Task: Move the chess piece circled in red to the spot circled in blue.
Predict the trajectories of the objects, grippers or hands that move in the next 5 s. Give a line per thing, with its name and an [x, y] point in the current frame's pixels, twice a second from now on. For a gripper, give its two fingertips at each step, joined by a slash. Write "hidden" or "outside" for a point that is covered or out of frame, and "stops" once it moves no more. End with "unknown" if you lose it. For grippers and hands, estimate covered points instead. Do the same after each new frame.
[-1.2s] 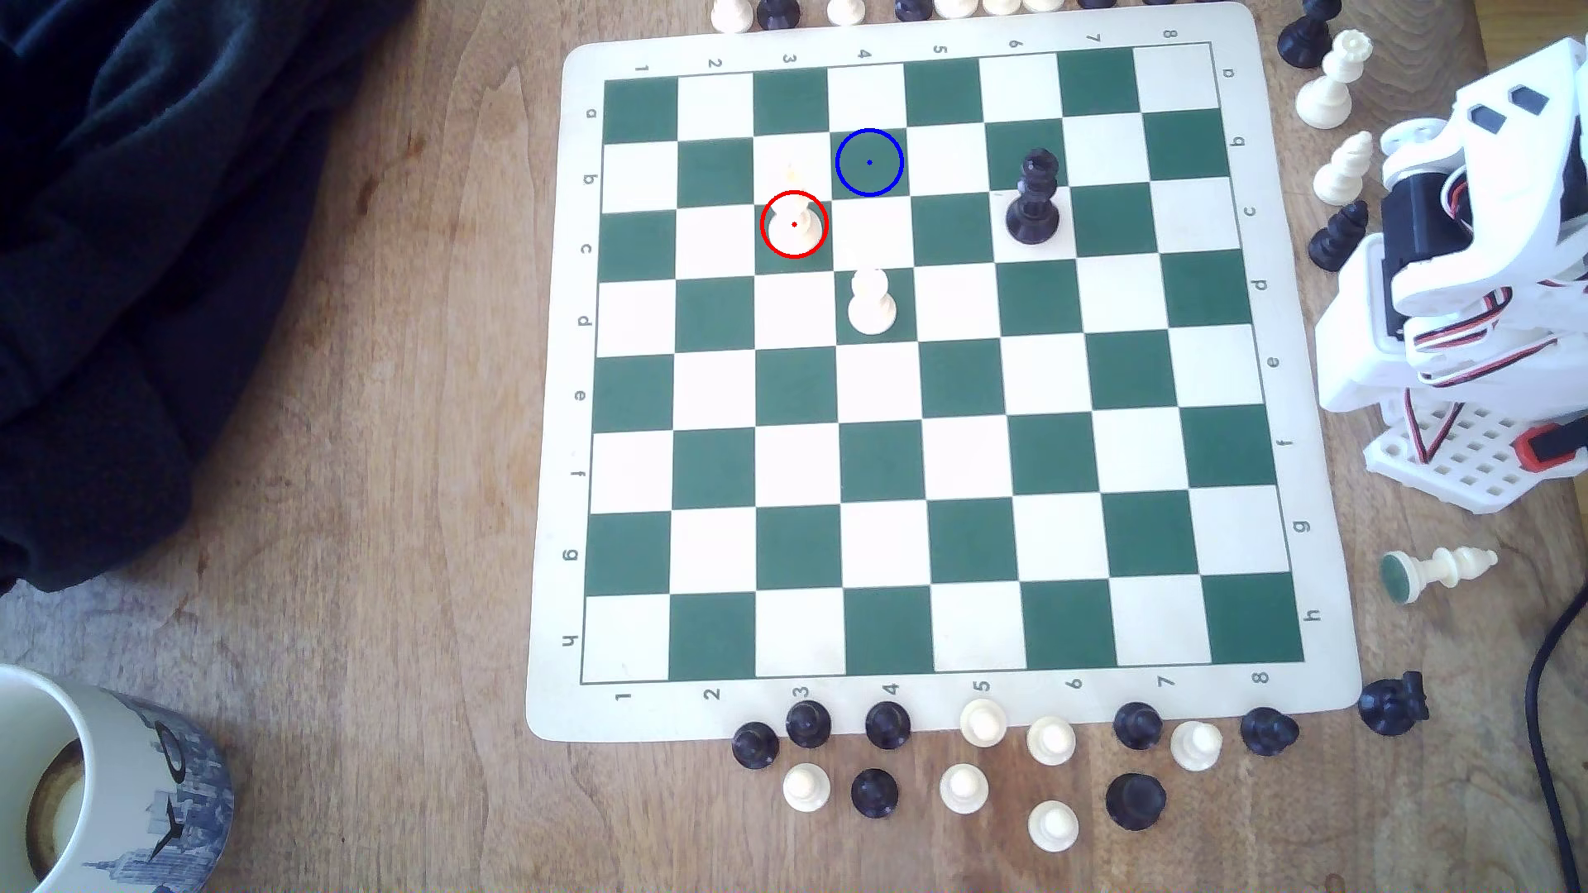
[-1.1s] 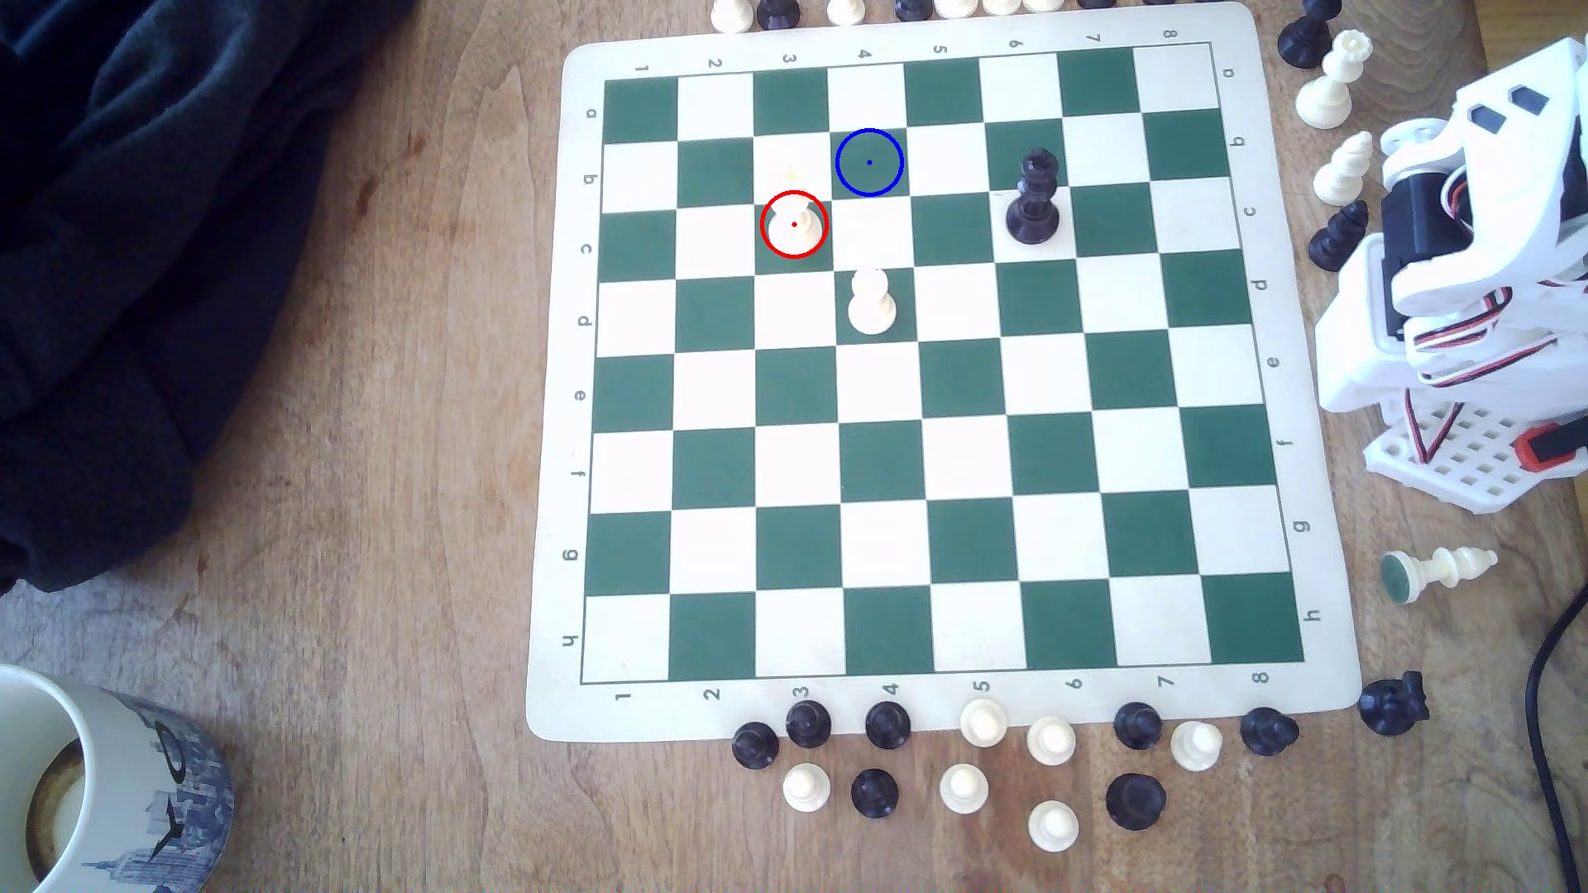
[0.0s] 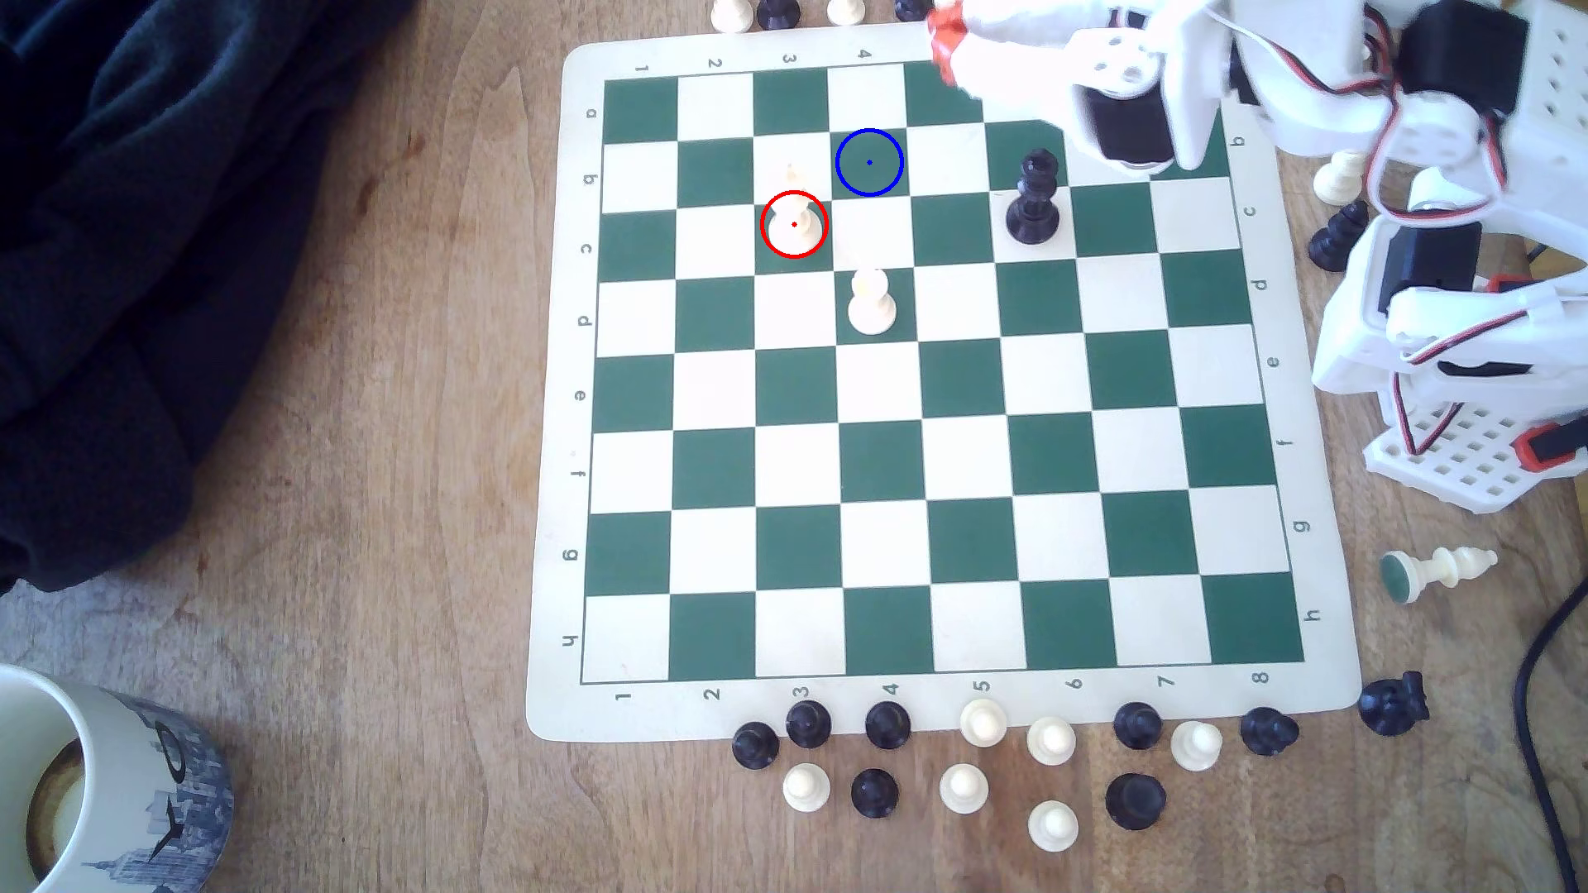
white chess king: [794, 211] [794, 211] [794, 211] [794, 211] [794, 211] [794, 211] [795, 209] [797, 205] [799, 202] [819, 146] [868, 145]
gripper: [914, 84]/[914, 84] [860, 127]/[866, 112] [809, 183]/[826, 147] [795, 211]/[815, 173] [806, 238]/[825, 200] [772, 236]/[791, 199] [757, 229]/[774, 193] [757, 228]/[766, 208] [764, 218]/[774, 200] [795, 146]/[805, 129] [835, 152]/[845, 136]

